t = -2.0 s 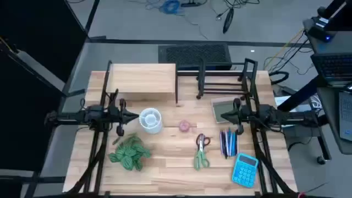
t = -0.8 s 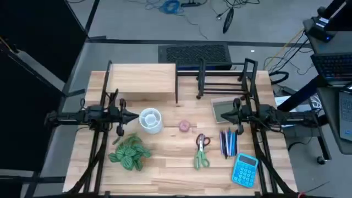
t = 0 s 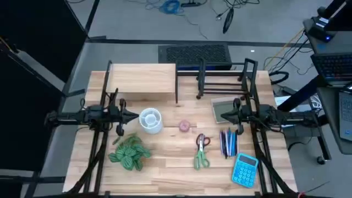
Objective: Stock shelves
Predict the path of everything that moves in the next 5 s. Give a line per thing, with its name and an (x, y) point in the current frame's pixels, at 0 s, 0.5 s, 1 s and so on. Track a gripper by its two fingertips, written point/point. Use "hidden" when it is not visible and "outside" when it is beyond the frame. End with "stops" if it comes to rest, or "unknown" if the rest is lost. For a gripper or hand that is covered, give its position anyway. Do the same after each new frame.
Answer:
white pen holder: (151, 120) (151, 120) (151, 120) (151, 120) (151, 120) (151, 120) (151, 121) (151, 118) (143, 101) (131, 78) (126, 70)
left gripper: (139, 116)/(139, 115) (136, 108)/(136, 107) (149, 105)/(149, 104) (153, 106)/(152, 99) (151, 112)/(150, 104) (148, 115)/(150, 108) (149, 114)/(150, 111) (149, 111)/(149, 108) (138, 93)/(139, 90) (126, 71)/(124, 69) (121, 63)/(119, 60)

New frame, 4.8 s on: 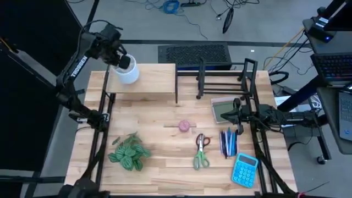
left gripper: (121, 62)/(119, 60) (122, 63)/(119, 61) (128, 61)/(126, 59) (134, 60)/(133, 58) (139, 63)/(138, 62) (139, 67)/(139, 66) (137, 68)/(136, 67) (149, 75)/(149, 74) (167, 97)/(167, 96) (179, 118)/(179, 117) (182, 123)/(182, 121)

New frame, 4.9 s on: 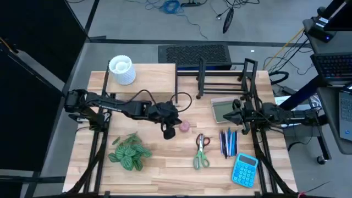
lavender pen: (222, 142) (222, 142) (222, 142) (222, 142) (222, 143) (222, 143) (222, 143) (219, 139) (212, 134) (205, 127) (198, 121)
left gripper: (182, 123)/(182, 122) (182, 122)/(182, 121) (183, 122)/(183, 121) (183, 122)/(183, 121) (183, 122)/(183, 121) (183, 122)/(183, 121) (183, 122)/(183, 121) (183, 122)/(183, 121) (184, 122)/(184, 121) (186, 121)/(186, 120) (189, 120)/(188, 118)
right gripper: (223, 115)/(223, 117) (222, 120)/(222, 121) (221, 126)/(222, 127) (220, 133)/(223, 134) (218, 138)/(224, 140) (219, 140)/(223, 142) (219, 140)/(222, 141) (216, 137)/(218, 138) (208, 129)/(210, 131) (201, 122)/(202, 123) (195, 115)/(195, 116)

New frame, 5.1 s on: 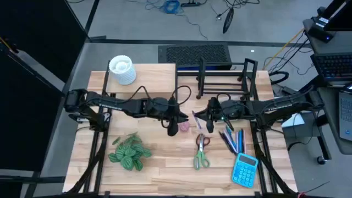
lavender pen: (197, 120) (194, 118) (194, 118) (185, 105) (176, 93) (143, 77) (127, 68) (123, 65) (122, 63) stops
left gripper: (189, 120)/(189, 117) (194, 120)/(191, 112) (196, 115)/(194, 111) (187, 101)/(185, 97) (178, 86)/(177, 84) (147, 68)/(145, 66) (130, 61)/(127, 59) (125, 59)/(123, 57) (123, 58)/(121, 56) (123, 56)/(120, 54) (126, 48)/(118, 47)
right gripper: (194, 114)/(194, 115) (192, 112)/(193, 113) (192, 112)/(193, 113) (201, 108)/(201, 112) (210, 104)/(209, 111) (207, 105)/(205, 112) (204, 106)/(202, 113) stops

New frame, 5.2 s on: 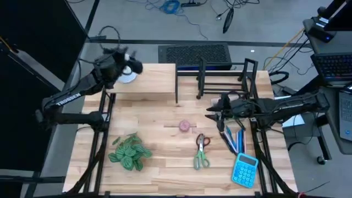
dark gray pen: (227, 142) (227, 142) (227, 142) (227, 144) (228, 142) (222, 139) (206, 121) (200, 121) (200, 130) (203, 120) (204, 118)
left gripper: (136, 51)/(128, 47) (167, 86)/(163, 79) (177, 102)/(173, 95) (177, 103)/(174, 96) (177, 103)/(174, 96) (177, 103)/(174, 96) (184, 107)/(183, 99) (195, 112)/(193, 104) (196, 113)/(195, 105) (188, 114)/(187, 106) (183, 113)/(181, 105)
right gripper: (206, 109)/(205, 115) (221, 132)/(225, 136) (221, 139)/(227, 140) (222, 140)/(227, 140) (223, 139)/(226, 140) (216, 135)/(218, 137) (203, 116)/(204, 118) (197, 107)/(197, 108) (198, 107)/(198, 110) (202, 108)/(201, 114) (204, 112)/(203, 118)

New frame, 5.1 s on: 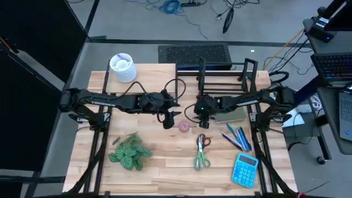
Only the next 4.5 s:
dark gray pen: (205, 118) (205, 118) (204, 115) (203, 112) (200, 111) (196, 110) (192, 110) (181, 110) stops
left gripper: (182, 112)/(180, 105) (181, 112)/(180, 105) (182, 112)/(181, 105) (182, 112)/(181, 105) (183, 112)/(181, 105) (184, 111)/(182, 104) (185, 111)/(183, 103) (175, 113)/(173, 106) (178, 115)/(176, 108) (177, 113)/(175, 108)
right gripper: (204, 113)/(203, 119) (205, 116)/(205, 120) (203, 113)/(203, 117) (201, 111)/(201, 113) (200, 109)/(200, 111) (198, 108)/(198, 110) (196, 107)/(196, 110) (189, 107)/(189, 110) stops

